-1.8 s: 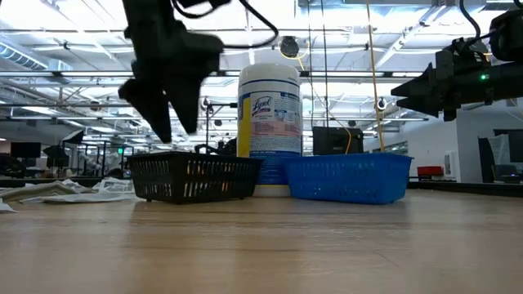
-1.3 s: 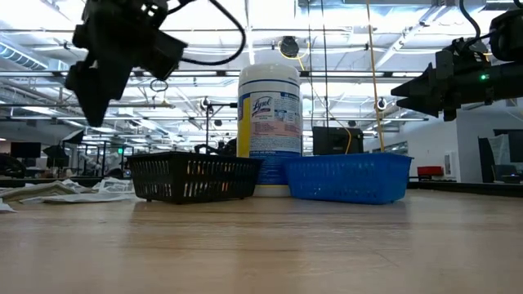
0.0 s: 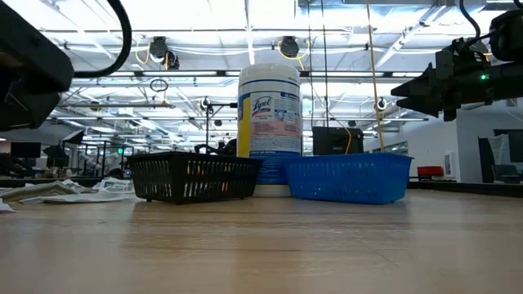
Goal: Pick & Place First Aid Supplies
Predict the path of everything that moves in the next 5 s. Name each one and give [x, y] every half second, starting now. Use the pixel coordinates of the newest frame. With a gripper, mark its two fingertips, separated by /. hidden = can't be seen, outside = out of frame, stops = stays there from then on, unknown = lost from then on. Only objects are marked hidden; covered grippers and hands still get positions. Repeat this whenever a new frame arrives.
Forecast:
small white gauze packet: hidden hidden hidden hidden [171, 119] [186, 153] hidden hidden hidden hidden hidden
robot's left gripper: outside outside outside [85, 117]/[85, 117] [196, 116]/[196, 116] [200, 149]/[201, 149] [195, 145]/[218, 141] [146, 131]/[169, 119] [78, 143]/[91, 135] [11, 174]/[17, 171] [9, 202]/[16, 206]

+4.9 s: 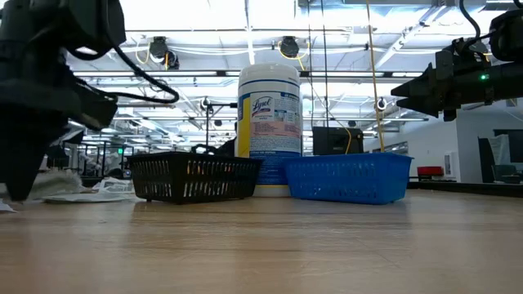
beige wrapped bandage: [38, 185] [36, 184] [37, 129] [100, 105] [167, 121] hidden hidden hidden hidden hidden hidden
robot's left gripper: [6, 201]/[13, 204] [11, 203]/[14, 203] [12, 138]/[13, 138] [89, 117]/[89, 117] [181, 117]/[181, 117] [197, 149]/[199, 148] [183, 145]/[201, 140] [93, 138]/[111, 129] outside outside outside

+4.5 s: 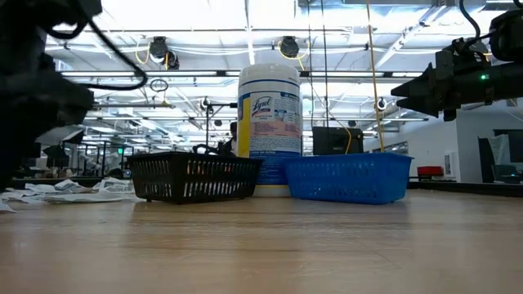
white bandage packet: hidden hidden hidden hidden [21, 105] [163, 114] [173, 142] hidden hidden hidden hidden
robot's left gripper: outside outside outside outside [39, 109]/[39, 109] [162, 114]/[162, 114] [176, 140]/[177, 140] [167, 140]/[183, 140] [138, 120]/[164, 116] [38, 124]/[70, 121] outside

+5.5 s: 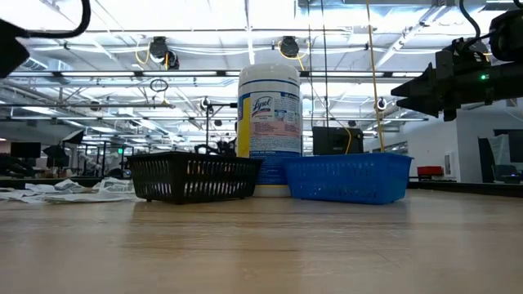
beige wrapped bandage: hidden hidden hidden hidden [47, 136] [128, 129] hidden hidden hidden hidden hidden
Lysol wipes canister: [270, 131] [270, 131] [270, 131] [270, 131] [270, 131] [285, 132] [290, 133] stops
robot's left gripper: outside outside outside outside [63, 156]/[63, 156] [145, 134]/[145, 134] [160, 152]/[160, 152] [171, 156]/[183, 153] [169, 138]/[189, 131] [121, 134]/[134, 124] [3, 149]/outside

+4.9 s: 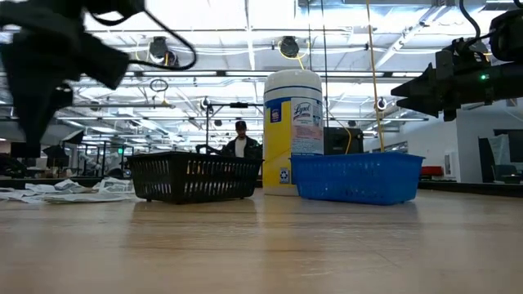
beige wrapped bandage: hidden hidden hidden hidden hidden hidden [55, 91] [166, 82] [205, 110] hidden hidden
robot's left gripper: [28, 146]/[21, 134] outside outside outside outside outside [7, 106]/[7, 105] [181, 89]/[181, 89] [206, 134]/[206, 134] [210, 144]/[218, 143] [212, 134]/[233, 128]

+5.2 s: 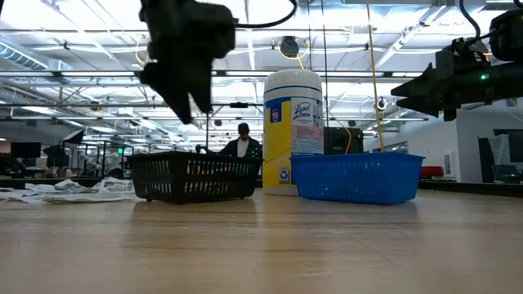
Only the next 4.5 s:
long white bandage packet: [84, 198] [84, 198] [84, 198] [84, 198] [84, 195] [65, 142] [102, 116] [153, 111] [176, 139] [189, 152]
robot's left gripper: [191, 123]/[209, 114] [104, 104]/[111, 92] [77, 165]/[80, 161] [72, 206]/[71, 209] [67, 208]/[66, 208] [51, 149]/[51, 149] [79, 119]/[79, 119] [156, 98]/[156, 98] [182, 163]/[183, 163] [183, 164]/[198, 161]

